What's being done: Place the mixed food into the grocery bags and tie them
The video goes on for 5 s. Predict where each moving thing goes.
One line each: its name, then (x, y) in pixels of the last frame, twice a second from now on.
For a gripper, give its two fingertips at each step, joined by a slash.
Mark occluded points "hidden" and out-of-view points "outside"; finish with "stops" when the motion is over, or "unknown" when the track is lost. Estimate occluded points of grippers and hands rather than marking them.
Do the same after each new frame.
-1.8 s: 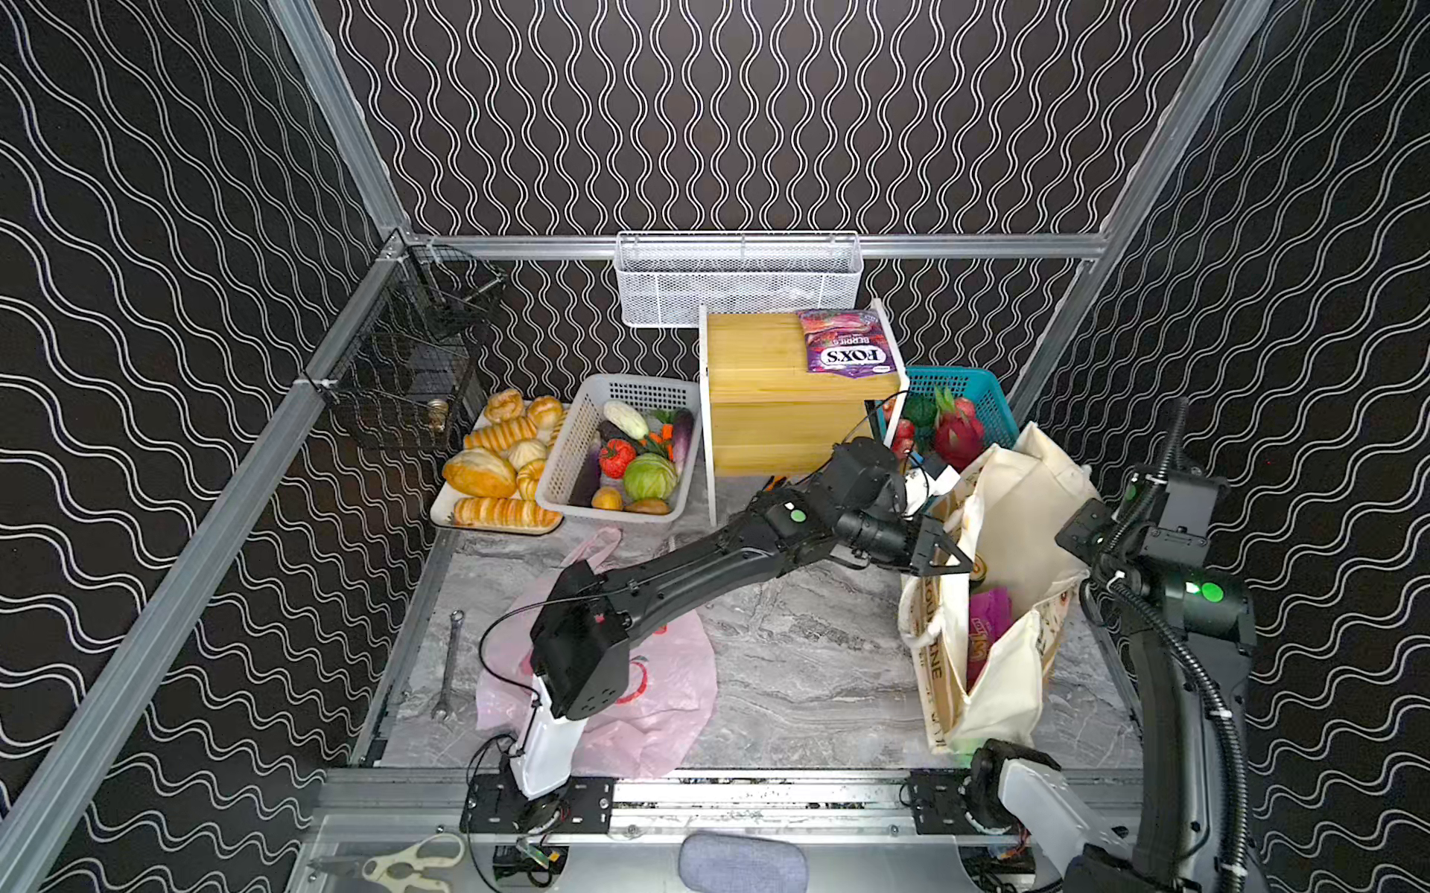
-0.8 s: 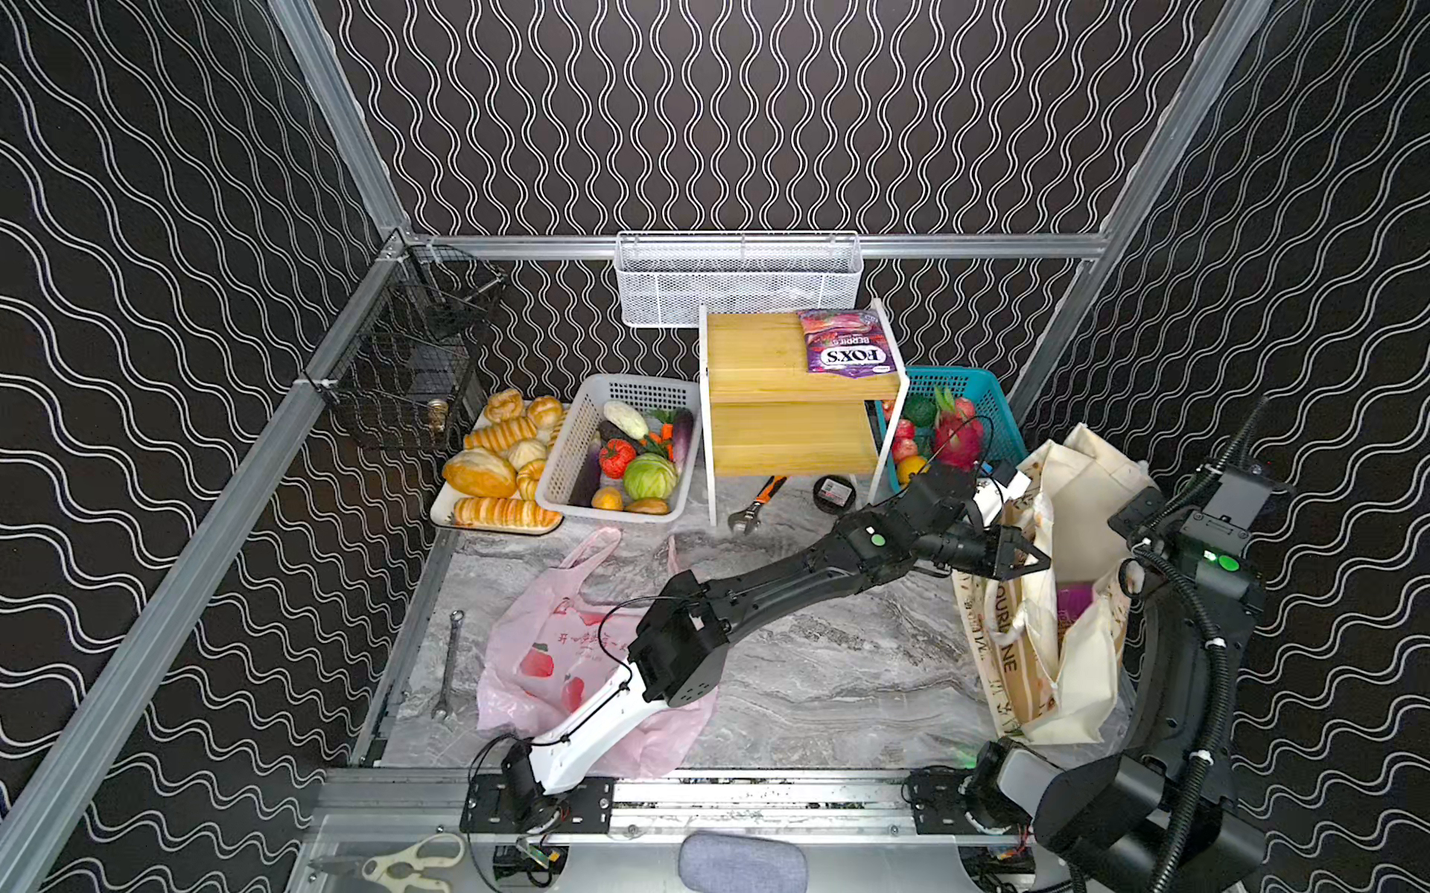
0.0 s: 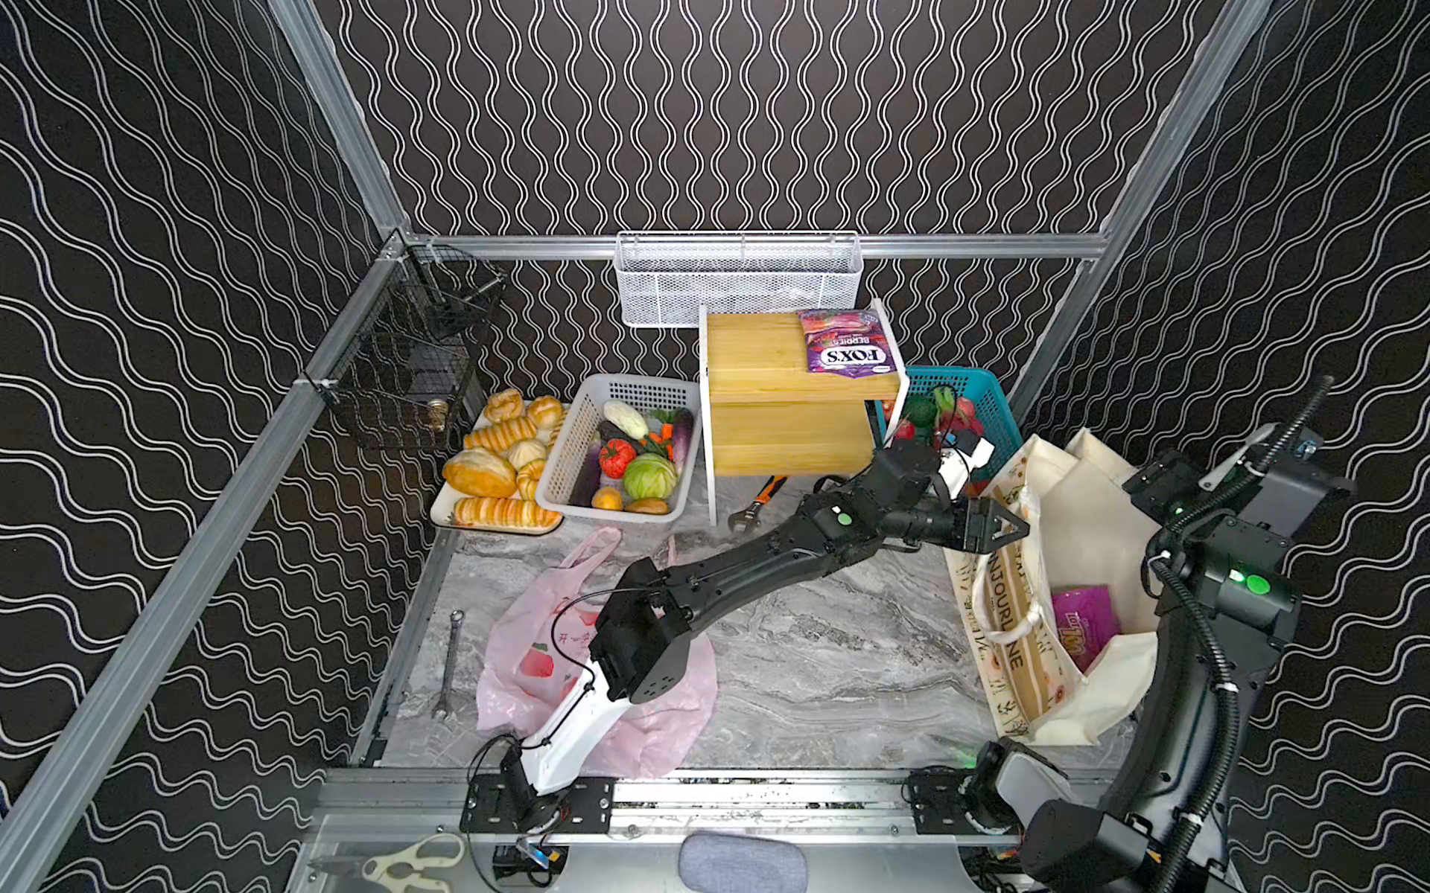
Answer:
pink plastic bag: (603, 665) (603, 665) (603, 667) (609, 673) (634, 670) (670, 650) (682, 647) (691, 645) (718, 636) (725, 629) (713, 629)
left gripper: (1030, 534)/(1028, 525) (865, 526)/(863, 517) (715, 541)/(716, 531) (630, 593)/(637, 582) (622, 610)/(631, 599) (629, 601)/(638, 589) (634, 598)/(640, 586) (622, 596)/(627, 586) (640, 583)/(642, 574) (664, 573)/(666, 564) (661, 571)/(663, 562)
right gripper: (1142, 516)/(1157, 525) (941, 532)/(968, 521) (769, 559)/(799, 538) (697, 589)/(715, 576) (717, 580)/(734, 567) (740, 571)/(753, 558) (718, 580)/(730, 565) (719, 583)/(727, 569) (729, 560)/(736, 550) (719, 567)/(726, 558) (730, 575)/(737, 566)

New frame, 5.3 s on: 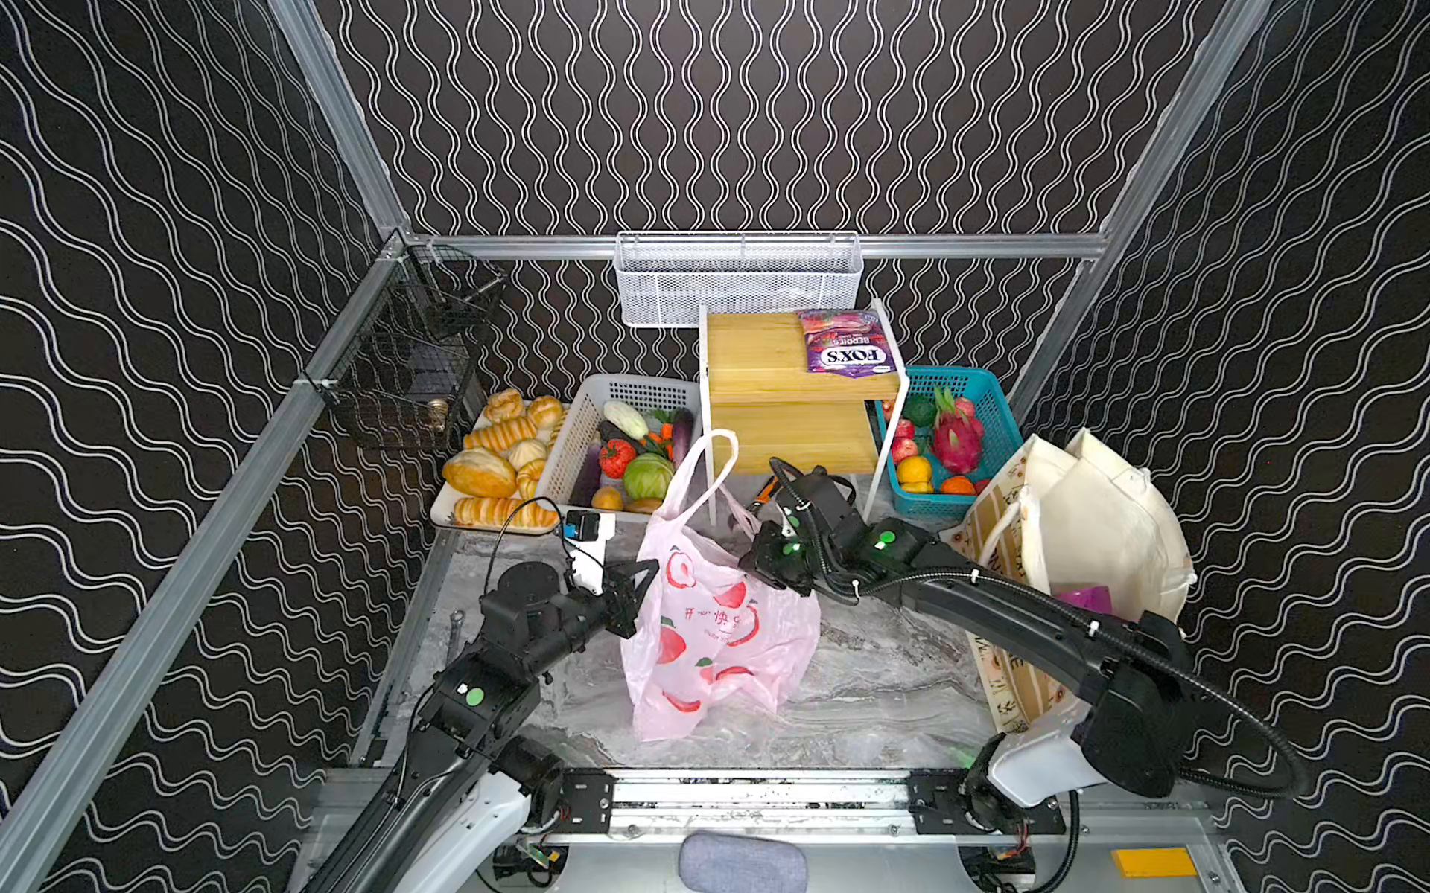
pink plastic bag: (717, 616) (757, 609) (836, 607) (824, 599) (817, 596) (811, 595) (809, 610) (805, 621) (795, 623) (794, 610) (793, 597)
left gripper: (657, 569)/(657, 560) (628, 614)/(646, 563) (617, 558)/(614, 511) (688, 557)/(703, 518) (706, 620)/(732, 580) (731, 636)/(755, 599) (747, 595)/(755, 568) (756, 572)/(757, 555) (753, 556)/(753, 544) (739, 528)/(738, 515) (725, 500)/(723, 486)
right gripper: (742, 565)/(748, 556) (796, 551)/(800, 542) (820, 549)/(827, 540) (829, 548)/(836, 539) (817, 531)/(824, 522) (806, 529)/(813, 520) (805, 542)/(812, 533) (793, 564)/(800, 555) (789, 585)/(795, 576) (816, 578)/(821, 570) (843, 572)/(847, 563)

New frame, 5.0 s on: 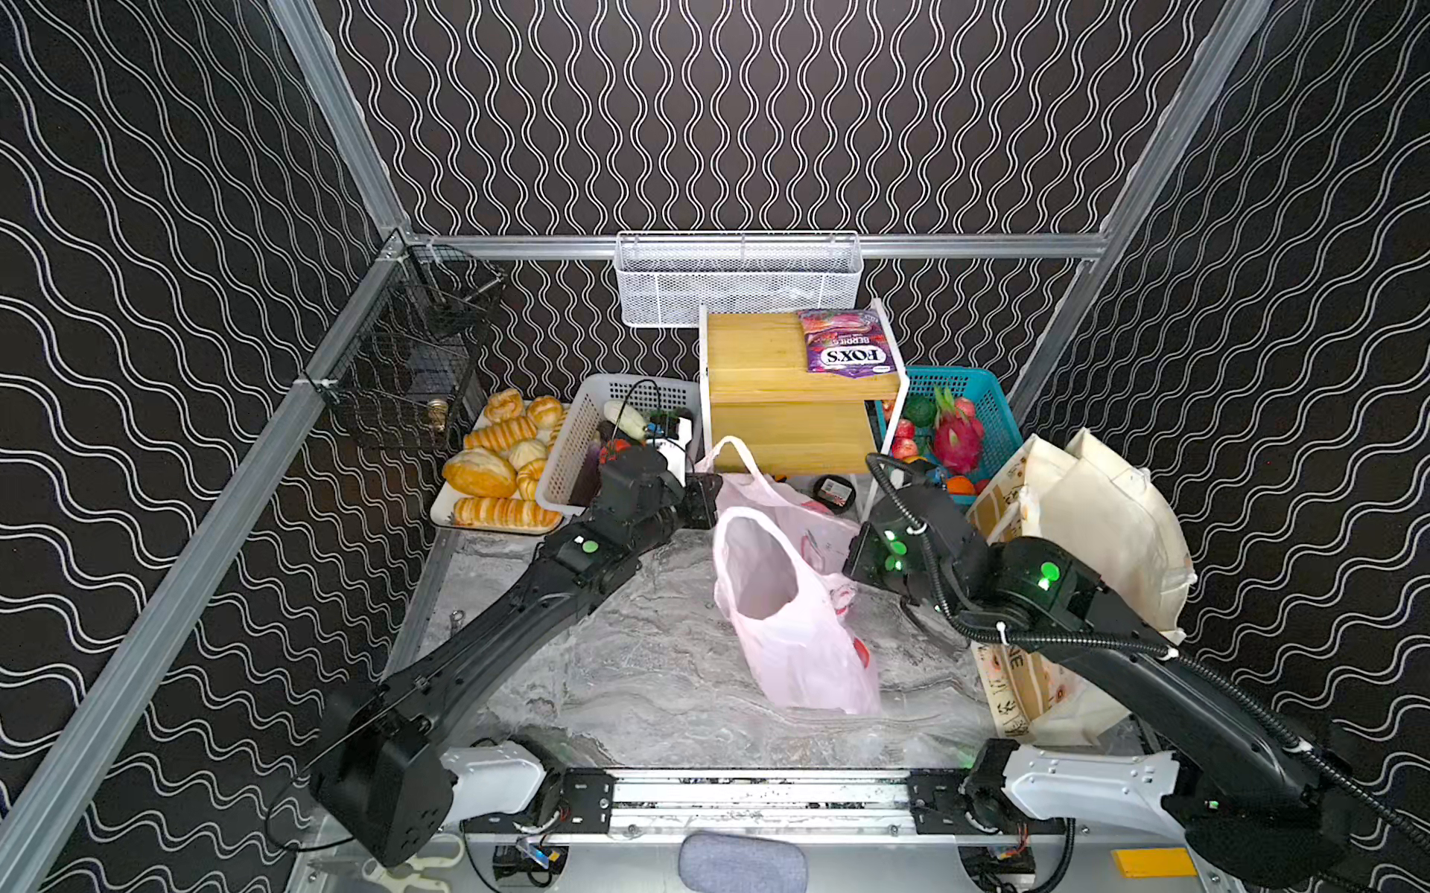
pink plastic bag: (793, 596) (813, 585) (802, 554) (831, 569) (836, 567) (833, 567) (837, 565) (833, 566) (833, 567) (830, 565) (817, 562)
green cabbage: hidden hidden hidden (650, 478) hidden (650, 478) (649, 480) (642, 478) (641, 483) (674, 532) (730, 579)
left gripper: (724, 498)/(722, 484) (726, 507)/(724, 493) (719, 525)/(719, 516) (711, 576)/(722, 551) (659, 498)/(675, 462) (640, 476)/(665, 455) (634, 478)/(668, 462) (630, 479)/(665, 462) (632, 490)/(666, 465) (668, 543)/(695, 510) (725, 590)/(747, 553)
right gripper: (845, 572)/(849, 563) (842, 542)/(847, 534) (831, 509)/(836, 500) (849, 507)/(854, 498) (849, 505)/(854, 496) (845, 502)/(850, 496) (849, 503)/(853, 496) (846, 507)/(850, 501) (845, 507)/(849, 500) (839, 504)/(843, 497) (826, 504)/(831, 497)

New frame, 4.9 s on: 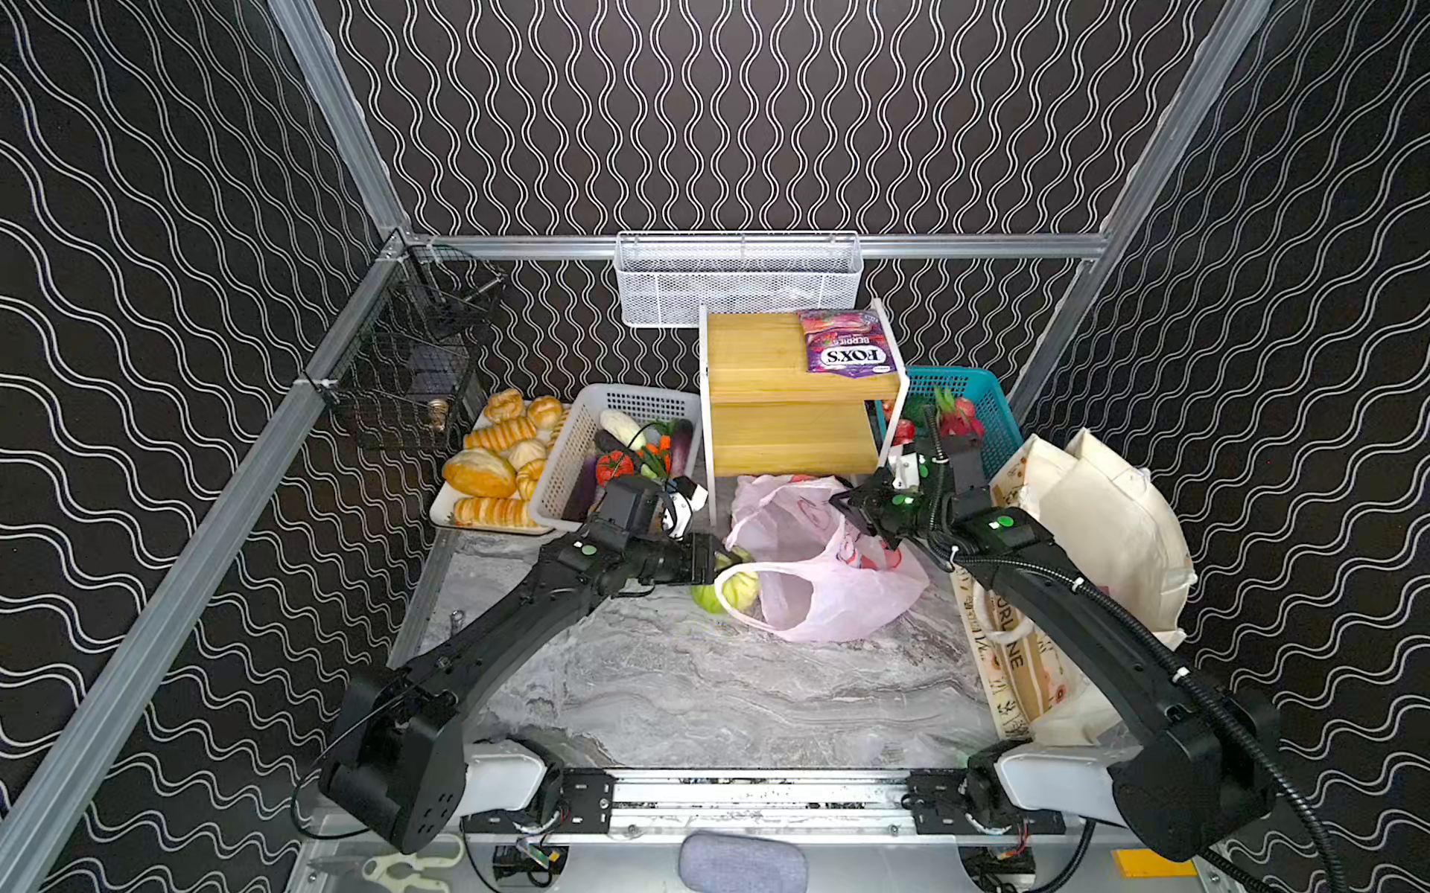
pink plastic bag: (820, 560) (805, 567) (793, 572) (797, 568) (808, 570) stops
green cabbage: (726, 587) (744, 545) (756, 515) (748, 529) hidden hidden hidden hidden hidden hidden hidden
small yellow-orange vegetable: hidden hidden hidden hidden hidden hidden hidden (603, 516) (603, 517) (596, 518) (632, 523)
left gripper: (722, 598)/(744, 560) (737, 556)/(758, 522) (747, 526)/(769, 496) (746, 538)/(767, 509) (739, 544)/(755, 514) (731, 549)/(742, 518) (654, 518)/(678, 490) (602, 504)/(635, 482) (590, 513)/(622, 503) (582, 514)/(612, 507) (622, 522)/(648, 509)
right gripper: (829, 502)/(833, 496) (816, 509)/(821, 502) (804, 517)/(809, 511) (800, 505)/(805, 498) (812, 506)/(817, 500) (827, 511)/(831, 505) stops

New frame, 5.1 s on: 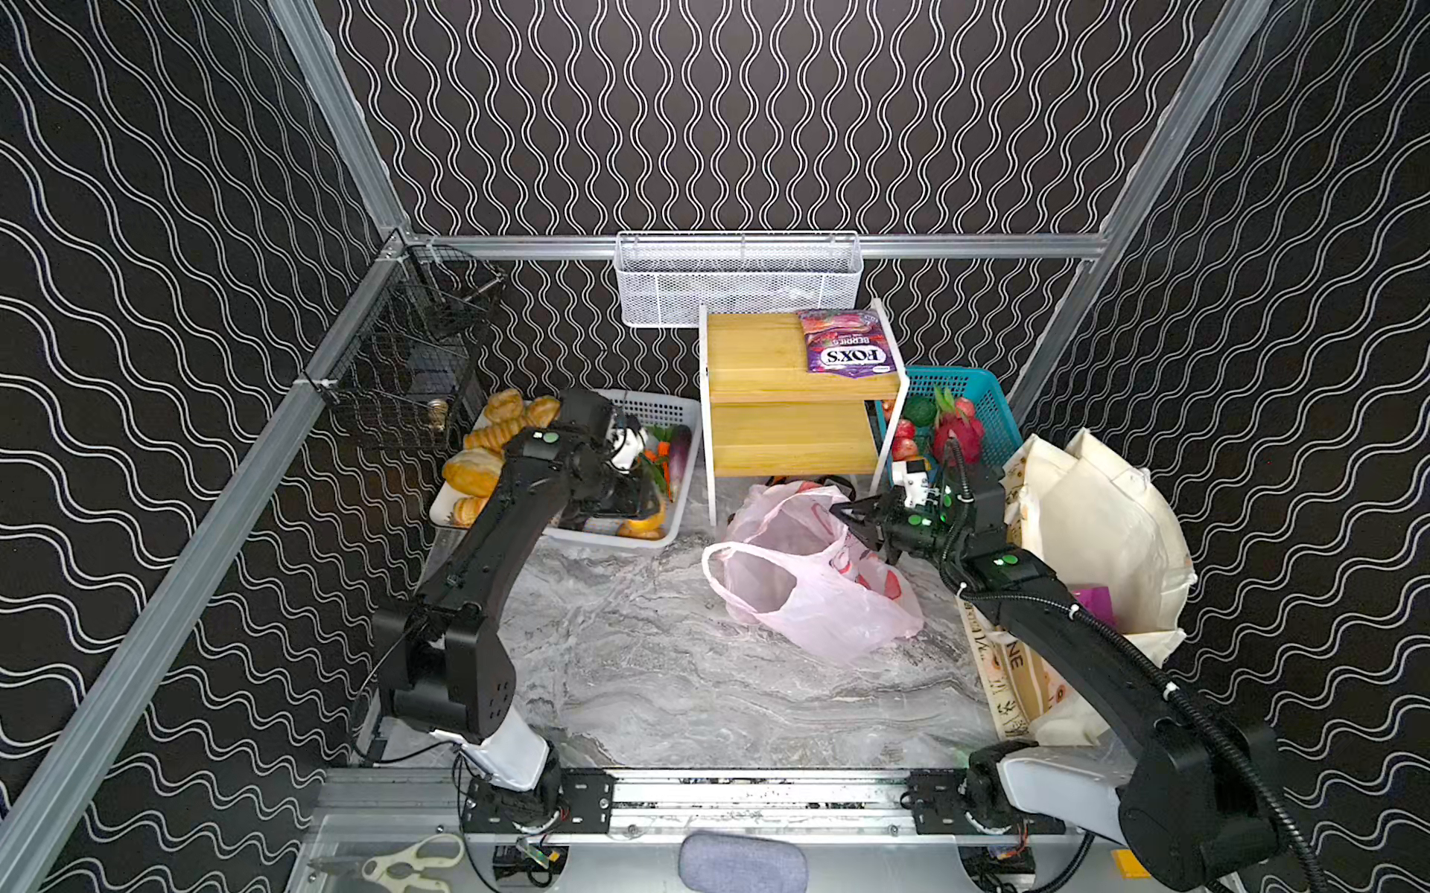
small yellow-orange vegetable: (641, 525) (718, 574) (751, 572) hidden hidden hidden hidden hidden hidden hidden hidden
red tomato: hidden (612, 476) (612, 478) (612, 478) (612, 478) hidden (614, 480) (611, 477) (604, 468) (648, 498) (744, 556)
left gripper: (632, 525)/(657, 509) (712, 577)/(728, 559) (757, 565)/(768, 546) (791, 533)/(802, 509) (733, 546)/(753, 513) (652, 524)/(674, 491) (617, 493)/(643, 469) (604, 483)/(632, 464) (596, 475)/(624, 456) (639, 505)/(664, 482) (735, 560)/(753, 536)
right gripper: (829, 511)/(833, 505) (828, 509)/(833, 502) (833, 515)/(837, 509) (843, 505)/(848, 498) (868, 504)/(872, 497) (870, 501)/(875, 494) (856, 496)/(861, 490) (849, 494)/(854, 488) (844, 497)/(849, 490) stops

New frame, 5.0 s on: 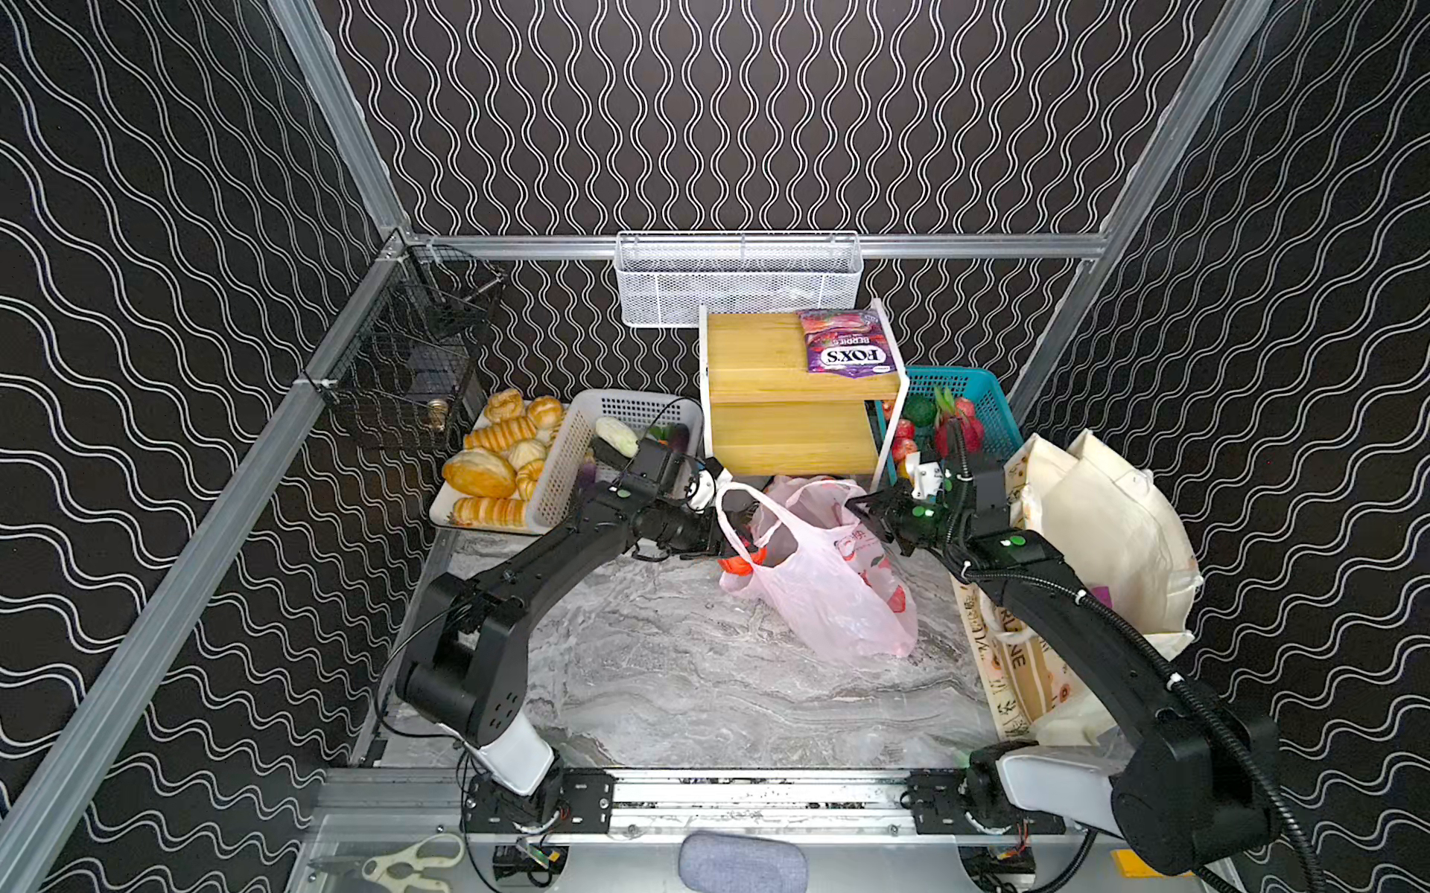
pink plastic bag: (827, 569) (838, 569) (842, 569) (847, 569) (848, 574) (846, 575) (843, 574) (844, 574) (838, 567) (812, 542) (809, 549)
small yellow-orange vegetable: hidden hidden hidden hidden (791, 614) hidden (797, 578) (794, 578) (793, 578) hidden (784, 534)
red tomato: (744, 556) (804, 549) (794, 561) (784, 574) (808, 587) (807, 589) (777, 605) hidden hidden hidden hidden
left gripper: (735, 560)/(753, 536) (802, 549)/(816, 522) (790, 567)/(806, 539) (777, 585)/(796, 556) (800, 598)/(827, 572) (810, 592)/(839, 568) (796, 589)/(821, 569) (770, 610)/(788, 590) (751, 591)/(763, 573) (751, 499)/(751, 488) (753, 493)/(753, 484)
right gripper: (845, 507)/(849, 500) (856, 505)/(860, 498) (862, 500)/(867, 493) (869, 496)/(874, 489) (864, 497)/(869, 491) (865, 497)/(870, 490) (871, 496)/(875, 489) (874, 497)/(879, 491) (880, 495)/(884, 488) (884, 487)/(888, 480) (878, 498)/(883, 491)

